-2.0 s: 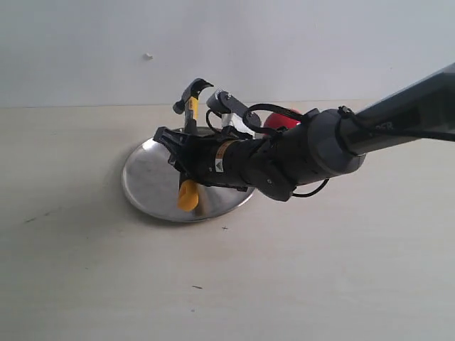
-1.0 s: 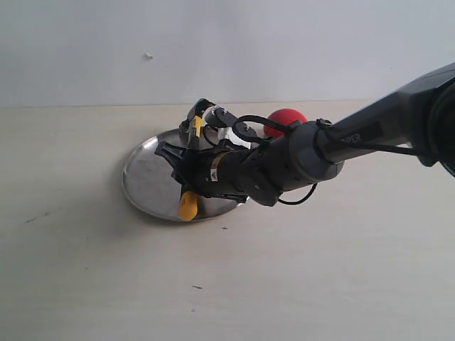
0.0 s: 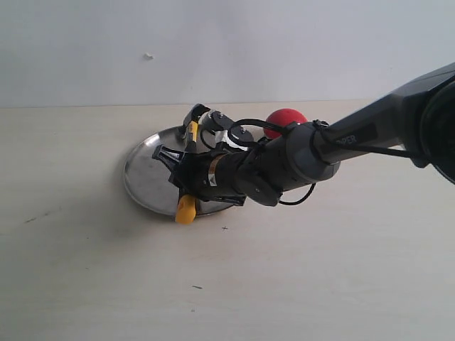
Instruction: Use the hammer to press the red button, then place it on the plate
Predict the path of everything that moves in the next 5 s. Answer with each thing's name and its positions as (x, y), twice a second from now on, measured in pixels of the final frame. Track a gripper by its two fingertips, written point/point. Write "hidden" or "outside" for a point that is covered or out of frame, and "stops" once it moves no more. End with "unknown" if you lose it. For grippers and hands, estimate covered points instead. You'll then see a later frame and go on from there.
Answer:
black and yellow hammer: (191, 164) (192, 171) (194, 178) stops
robot's right gripper: (171, 175)/(183, 182) (168, 174)/(190, 187) (178, 174)/(211, 191) (224, 170)/(268, 165) (282, 235)/(307, 216) (285, 268)/(285, 268) (297, 259)/(298, 258) (343, 217)/(344, 217) outside outside outside

